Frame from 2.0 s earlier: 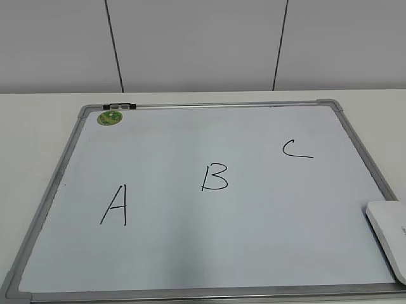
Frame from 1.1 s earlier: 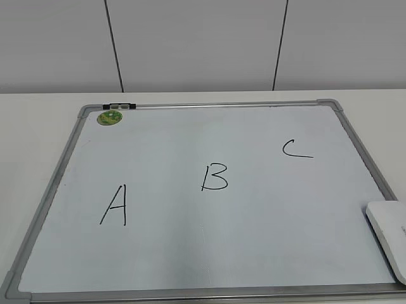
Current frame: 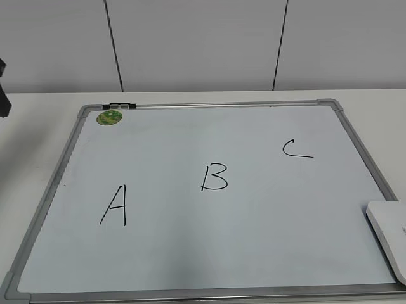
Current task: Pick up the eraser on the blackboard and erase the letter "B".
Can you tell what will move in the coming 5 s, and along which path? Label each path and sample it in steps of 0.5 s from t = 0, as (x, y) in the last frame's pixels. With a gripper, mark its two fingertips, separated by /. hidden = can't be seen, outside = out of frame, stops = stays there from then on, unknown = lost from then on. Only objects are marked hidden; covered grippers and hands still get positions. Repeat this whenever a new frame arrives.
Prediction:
robot's left gripper: outside/(23, 106) (35, 139)/(62, 138) (36, 158)/(62, 157) (42, 180)/(67, 179) (48, 183)/(65, 183) (57, 186)/(68, 185) (63, 185)/(64, 185) stops
robot's right gripper: outside outside outside outside outside outside outside outside outside outside (397, 233)/outside

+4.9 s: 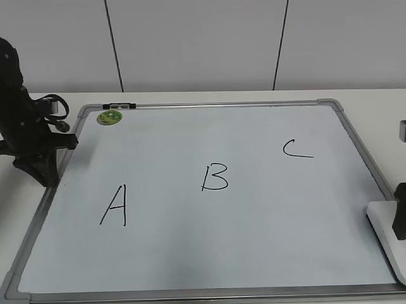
white whiteboard eraser: (405, 241) (405, 241) (405, 241) (405, 241) (390, 237) (332, 197) (276, 176) (243, 167) (235, 169) (226, 172) (209, 178)
robot's right gripper: (404, 238)/outside (382, 236)/outside (376, 239)/outside (377, 236)/outside (371, 234)/(405, 235) (309, 177)/(339, 180) (253, 171)/(280, 167) (220, 161)/(245, 155) (217, 165)/(242, 159) (203, 170)/(228, 163) (185, 175)/(211, 169)

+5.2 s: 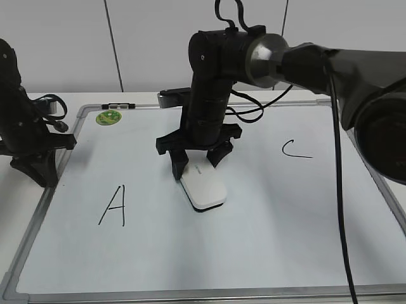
white whiteboard eraser: (200, 182) (185, 185) (199, 175) (223, 162) (294, 120) (353, 147) (369, 161) (372, 164) (369, 162) (364, 164) (362, 168)
robot's right gripper: (176, 179)/(202, 173) (159, 178)/(186, 173) (179, 167)/(204, 162) (201, 156)/(225, 151) (271, 117)/(299, 111) (329, 141)/(361, 139) (348, 154)/(379, 154) (348, 158)/(379, 158) (346, 156)/(376, 156) (341, 160)/(370, 160) (337, 165)/(371, 164)

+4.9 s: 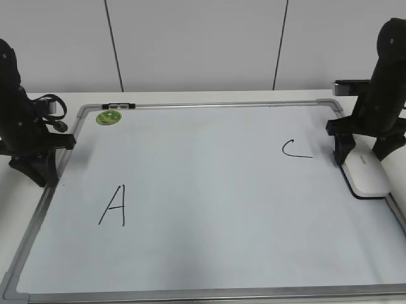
robot's left gripper: (59, 186)/(66, 186) (51, 178)/(72, 177) (23, 139)/(60, 138) outside/(15, 115) outside outside stops
robot's right gripper: (339, 164)/(370, 164) (337, 142)/(374, 141) (344, 132)/(376, 132) (360, 122)/(397, 120) (382, 183)/outside outside outside stops

